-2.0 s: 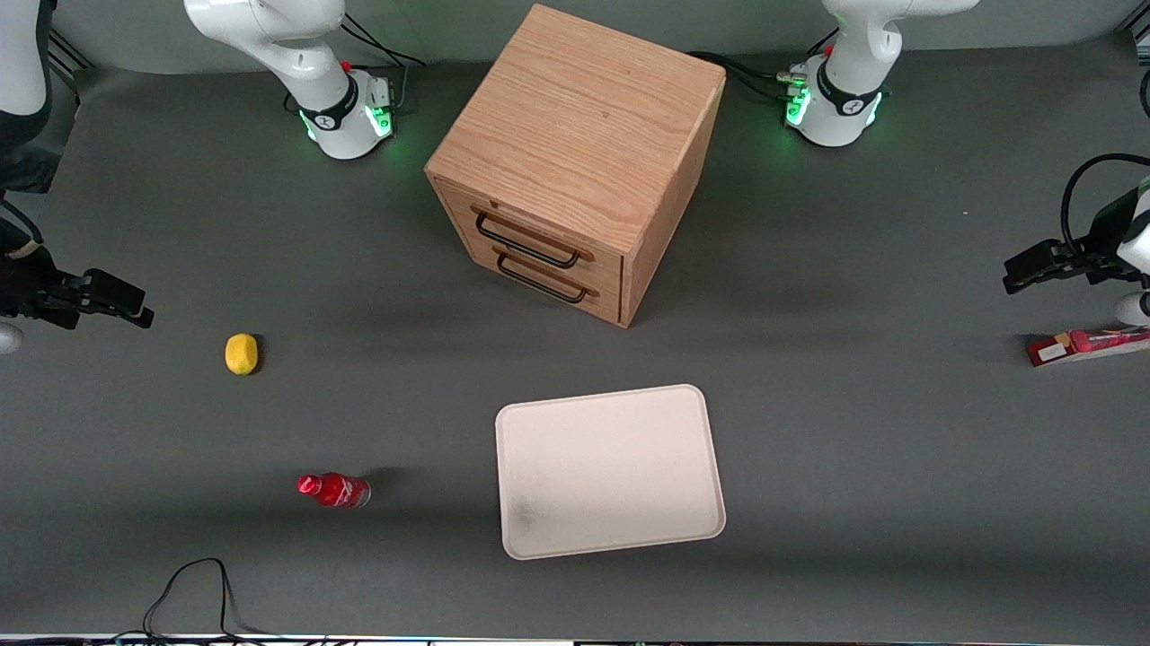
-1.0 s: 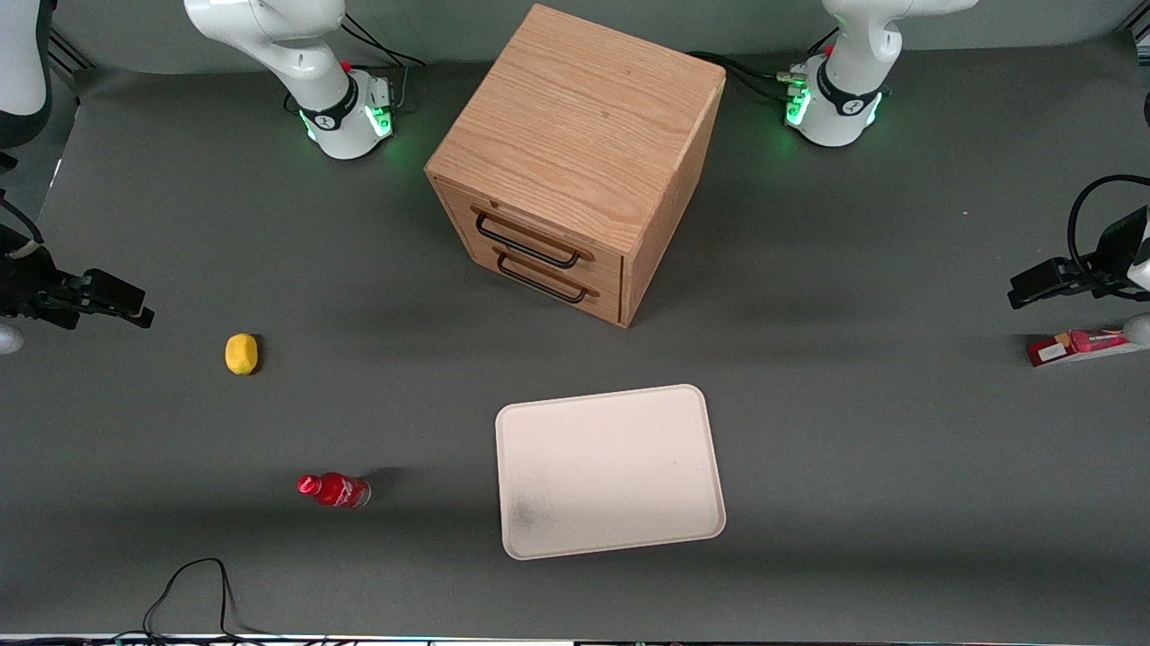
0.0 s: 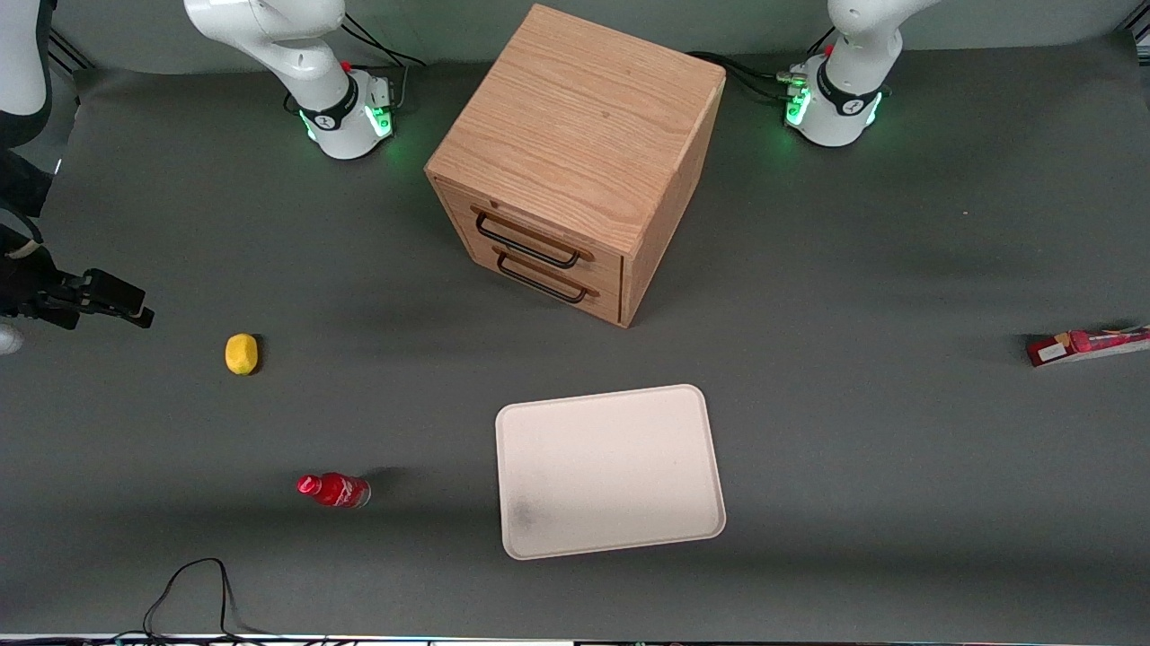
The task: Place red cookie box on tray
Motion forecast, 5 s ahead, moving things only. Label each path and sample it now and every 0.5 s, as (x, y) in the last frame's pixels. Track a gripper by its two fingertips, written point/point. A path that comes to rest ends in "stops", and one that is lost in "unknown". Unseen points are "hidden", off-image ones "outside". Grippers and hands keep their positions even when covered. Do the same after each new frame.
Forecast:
red cookie box: (1094, 345) (1094, 345) (1094, 345) (1094, 345) (1094, 345) (1094, 345) (1094, 345) (1094, 344) (1092, 336) (1105, 327) (1133, 306)
gripper: outside outside outside outside outside outside (1128, 303)/(1147, 350) (1116, 313)/(1130, 348) (1119, 332)/(1120, 334) (1139, 333)/(1140, 335) outside

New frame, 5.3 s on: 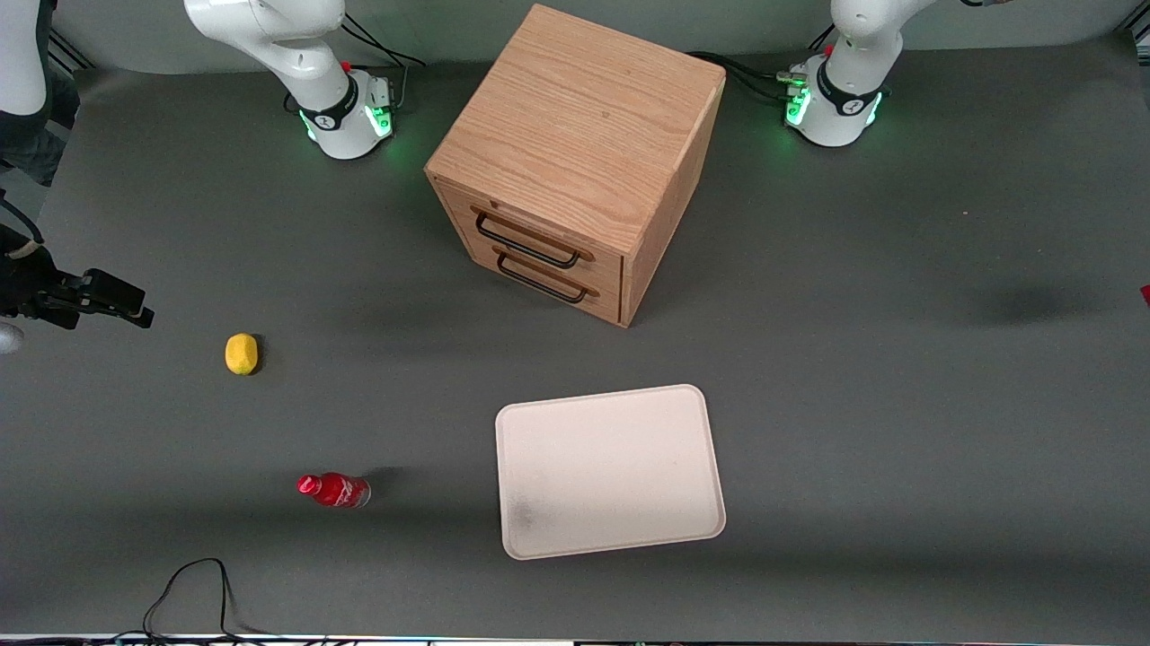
red cookie box: (1148, 294) (1147, 302) (1146, 310) (1145, 317) (1027, 346) (851, 411) (742, 458) (720, 459) (699, 461) stops
gripper: outside outside outside outside (1047, 329)/(1050, 329) (831, 409)/(834, 409) (724, 455)/(726, 454) (703, 457)/(705, 456) (691, 456)/(694, 455) (680, 461)/(715, 453) (694, 462)/(746, 450)

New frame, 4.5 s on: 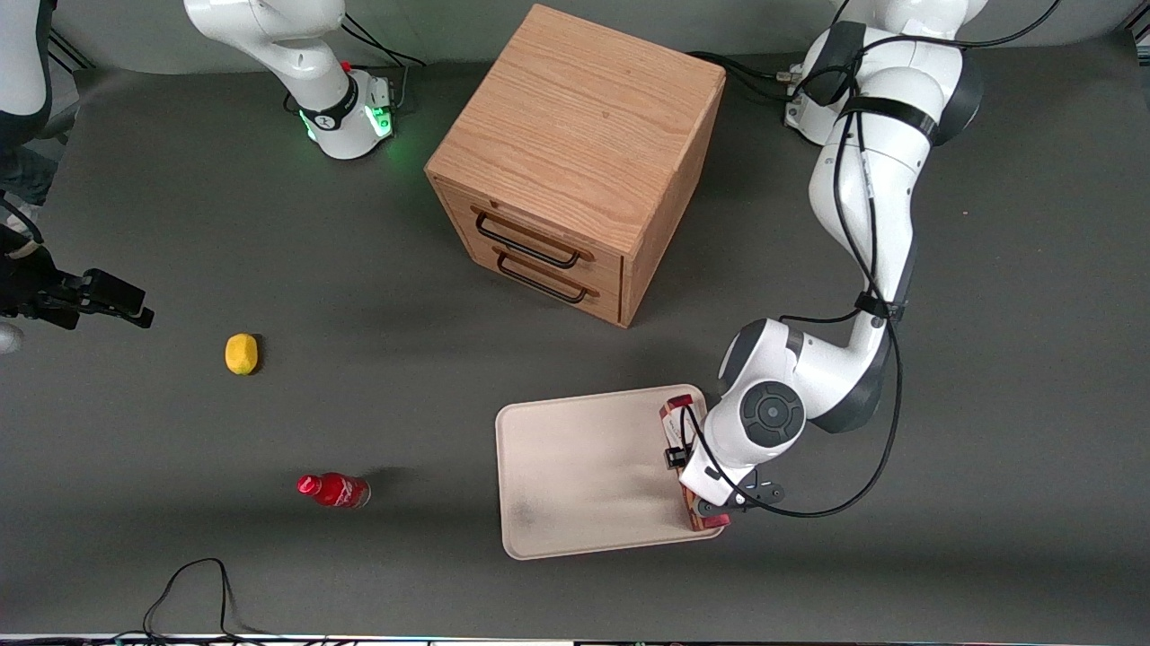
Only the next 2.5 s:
gripper: (679, 461)/(716, 453) (695, 461)/(747, 449) (783, 427)/(845, 416) (958, 362)/(1029, 351) (1029, 266)/(1104, 254) (1033, 252)/(1114, 241)

